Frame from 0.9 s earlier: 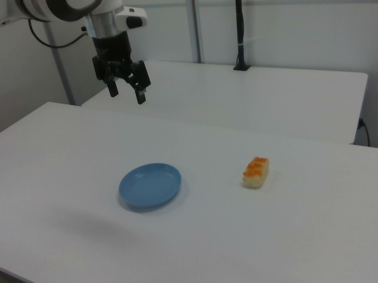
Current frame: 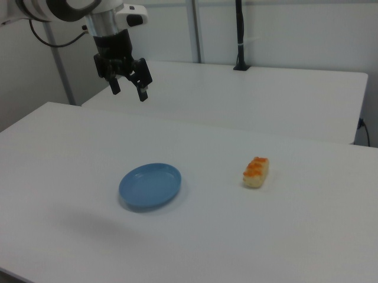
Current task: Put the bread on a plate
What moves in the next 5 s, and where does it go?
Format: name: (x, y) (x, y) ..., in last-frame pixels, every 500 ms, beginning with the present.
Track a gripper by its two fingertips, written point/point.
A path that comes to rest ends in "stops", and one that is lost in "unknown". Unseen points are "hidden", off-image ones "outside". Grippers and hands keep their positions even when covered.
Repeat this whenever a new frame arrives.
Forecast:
gripper: (145, 100)/(120, 94) (145, 99)/(120, 94) (145, 99)/(120, 94) (146, 99)/(120, 94) (168, 99)/(143, 93) (207, 108)/(184, 102) (237, 131)/(214, 124) (254, 154)/(231, 146) (257, 163)/(234, 155) (260, 166)/(238, 159) (266, 163)/(243, 158)

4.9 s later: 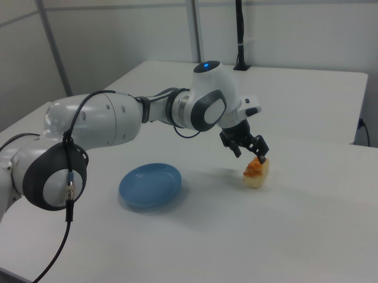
bread roll with orange top: (256, 172) (256, 172) (256, 172) (234, 165) (195, 152) (157, 139) (145, 155) (147, 174) (154, 182) stops
gripper: (264, 163)/(242, 157) (267, 170)/(244, 165) (266, 177)/(248, 173) (263, 170)/(254, 168) (226, 140)/(216, 138) (160, 135)/(152, 134) (144, 159)/(136, 157) (153, 181)/(146, 179) (161, 184)/(151, 181) (167, 172)/(150, 169) (154, 125)/(134, 119)

